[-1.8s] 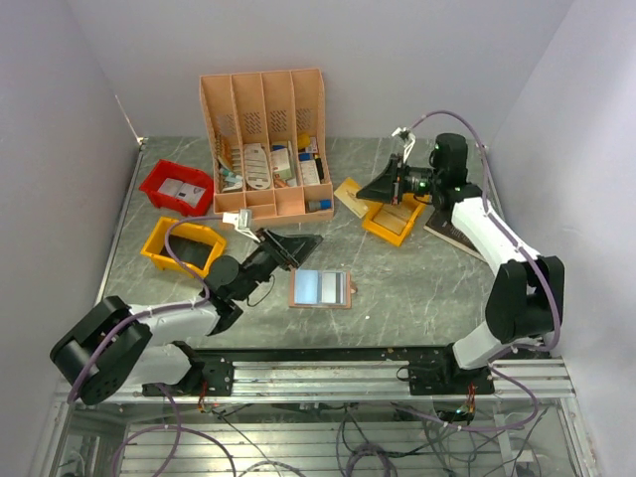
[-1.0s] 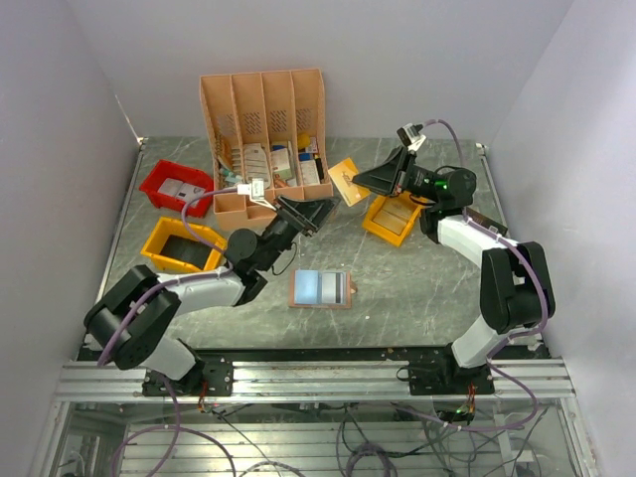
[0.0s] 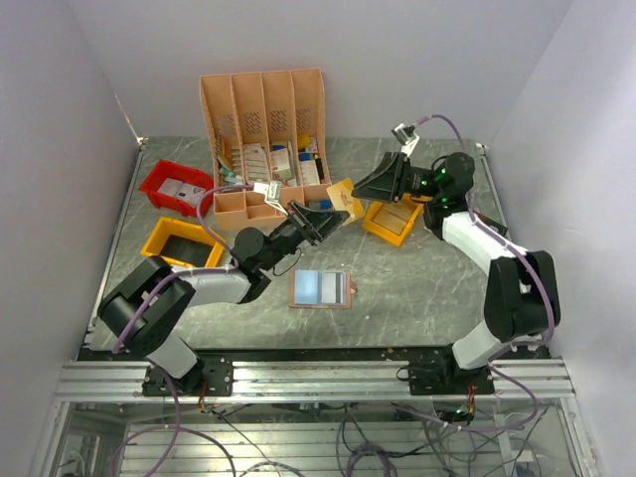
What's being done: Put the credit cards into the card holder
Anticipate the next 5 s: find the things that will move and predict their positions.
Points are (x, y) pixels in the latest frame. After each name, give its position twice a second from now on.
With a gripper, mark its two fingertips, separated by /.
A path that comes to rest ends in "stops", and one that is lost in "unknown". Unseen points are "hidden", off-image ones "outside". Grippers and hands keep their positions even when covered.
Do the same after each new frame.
gold credit card: (346, 201) (345, 240) (346, 248) (346, 249) (345, 252) (344, 255) (342, 261) (337, 274) (330, 284) stops
robot's left gripper: (348, 212)/(348, 212) (340, 250)/(340, 250) (340, 258)/(340, 258) (339, 258)/(339, 258) (338, 259)/(338, 259) (337, 259)/(337, 259) (313, 257)/(319, 262) (295, 278)/(299, 279) (300, 285)/(300, 285) stops
robot's right gripper: (352, 190)/(350, 188) (360, 217)/(358, 203) (354, 244)/(350, 235) (348, 240)/(348, 238) (349, 243)/(348, 241) (348, 240)/(348, 240) (348, 255)/(348, 255) (336, 265)/(337, 265) (335, 274)/(335, 274) stops

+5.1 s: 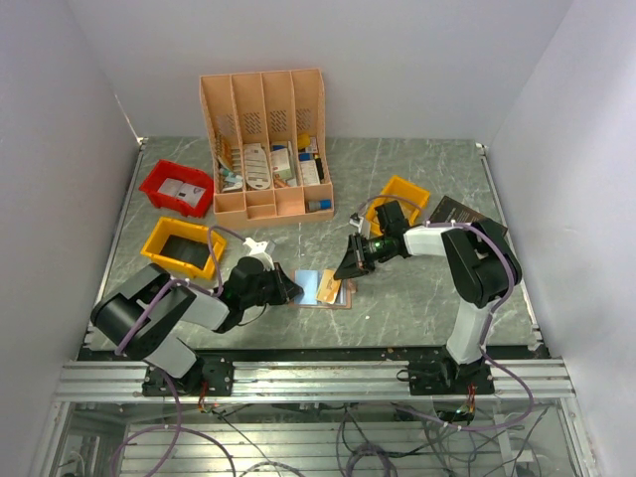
robot's left gripper: (301, 288)/(301, 288) (301, 289)/(301, 289) (300, 290)/(300, 290) (300, 289)/(300, 289) (298, 290)/(298, 290) (298, 290)/(298, 290) (298, 290)/(298, 290) (299, 288)/(299, 288) (328, 284)/(330, 284) (336, 287)/(339, 287) (331, 284)/(334, 285)

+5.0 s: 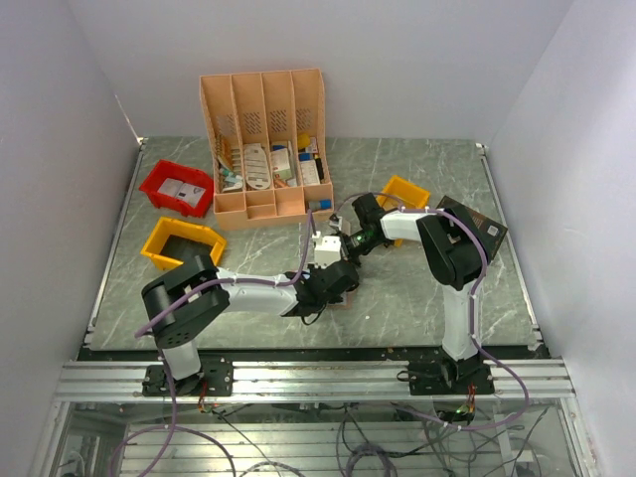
robot's left gripper: (331, 284)/(334, 285) (321, 283)/(332, 284) (316, 280)/(329, 281) (302, 277)/(317, 278) (272, 273)/(293, 270) (281, 279)/(287, 277) (284, 280)/(290, 279) (286, 283)/(292, 281) (288, 282)/(289, 281) (289, 286)/(289, 286) (295, 288)/(295, 288)
robot's right gripper: (322, 279)/(324, 279) (318, 276)/(323, 280) (319, 273)/(325, 275) (324, 266)/(330, 265) (330, 255)/(330, 254) (316, 281)/(316, 280) stops

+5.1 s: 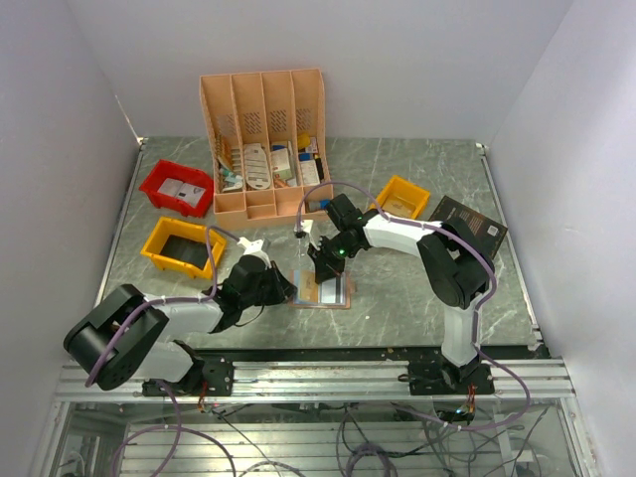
gold credit card: (309, 287) (310, 287) (312, 286) hidden (327, 287) stops
robot's left gripper: (296, 288)/(296, 288) (299, 287)/(299, 287) (305, 282)/(305, 282) (324, 282)/(324, 282) (330, 278)/(330, 278) (319, 276)/(319, 276) (310, 287)/(310, 287) (303, 289)/(303, 289) (296, 265)/(307, 266) (294, 265)/(313, 265) (295, 264)/(313, 264)
robot's right gripper: (316, 282)/(317, 281) (316, 282)/(317, 281) (320, 265)/(321, 262) (342, 243)/(343, 239) (348, 239)/(349, 235) (341, 258)/(340, 256) (336, 288)/(336, 287) (338, 285)/(338, 284) (359, 245)/(360, 237) (387, 216)/(395, 205) (388, 223)/(397, 213)

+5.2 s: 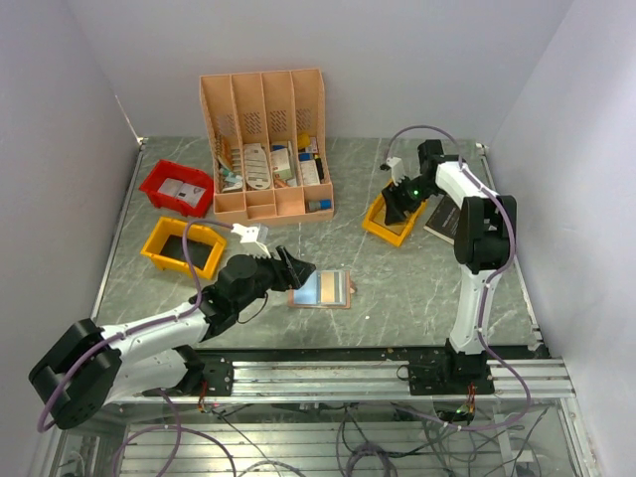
gold card with black stripe: (392, 222) (390, 223) (388, 226) (384, 229) (380, 232) (377, 234) (376, 234) (374, 236) (379, 215) (376, 219) (373, 227)
yellow bin of gold cards: (396, 213) (394, 214) (393, 217) (390, 221) (387, 224) (385, 227) (385, 227) (384, 229) (379, 226) stops
robot's left gripper: (295, 264)/(313, 264) (296, 265)/(313, 265) (297, 266)/(314, 266) (304, 270)/(321, 270) (329, 263)/(341, 262) (343, 259)/(354, 259) (347, 259)/(357, 259) (347, 260)/(357, 260) (343, 260)/(353, 260) (338, 263)/(348, 264) (336, 266)/(346, 266)
robot's right gripper: (386, 223)/(395, 213) (385, 225)/(392, 217) (383, 228)/(391, 221) (383, 230)/(387, 226) (376, 232)/(378, 230) (370, 238)/(372, 236) (370, 235)/(371, 234) (365, 239)/(366, 238) (374, 217)/(374, 216) (373, 221)/(374, 220) (373, 225)/(373, 225)

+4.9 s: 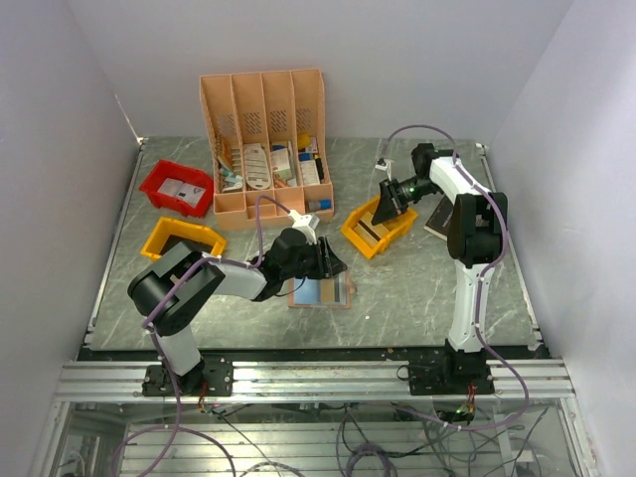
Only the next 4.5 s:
gold card with black stripe: (374, 226) (371, 232) (364, 236) (359, 238) (355, 241) (354, 238) (361, 210) (360, 207) (351, 210) (345, 217)
yellow bin of gold cards: (379, 226) (378, 226) (373, 228) (369, 231) (366, 233) stops
robot's left gripper: (336, 266)/(346, 266) (335, 266)/(345, 267) (333, 263)/(343, 263) (332, 264)/(342, 264) (331, 263)/(341, 264) (330, 264)/(339, 264) (310, 250)/(320, 252) (291, 249)/(303, 255) (288, 247)/(300, 258) (285, 248)/(296, 264)
robot's right gripper: (372, 224)/(373, 223) (372, 231)/(372, 231) (365, 233)/(366, 232) (359, 238)/(361, 237) (355, 239)/(356, 238) (352, 241)/(353, 241) (363, 203)/(362, 202) (367, 203)/(366, 202) (357, 209)/(357, 208) (346, 224)/(345, 223)

